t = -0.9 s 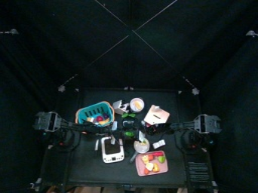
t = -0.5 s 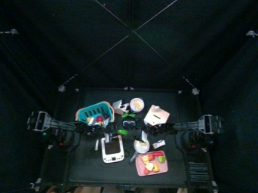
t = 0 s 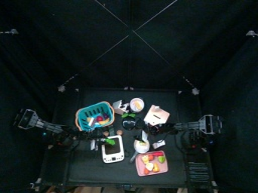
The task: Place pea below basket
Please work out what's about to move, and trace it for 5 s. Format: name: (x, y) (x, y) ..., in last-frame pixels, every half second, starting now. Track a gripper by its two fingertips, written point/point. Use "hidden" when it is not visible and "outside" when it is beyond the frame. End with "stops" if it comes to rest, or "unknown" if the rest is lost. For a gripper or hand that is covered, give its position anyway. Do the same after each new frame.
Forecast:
green pea pod: (109, 141) (107, 138) (109, 133) (112, 127) (110, 123) (108, 119) (104, 129) (99, 139) (96, 140) (94, 140) (93, 140)
robot's left gripper: (109, 137)/(108, 145) (103, 134)/(102, 141) (106, 132)/(106, 140) (110, 122)/(111, 130) (111, 111)/(113, 119) (105, 110)/(110, 116) (99, 131)/(103, 137) (93, 137)/(98, 143) (92, 141)/(97, 146) (89, 140)/(95, 143) (89, 140)/(97, 144)

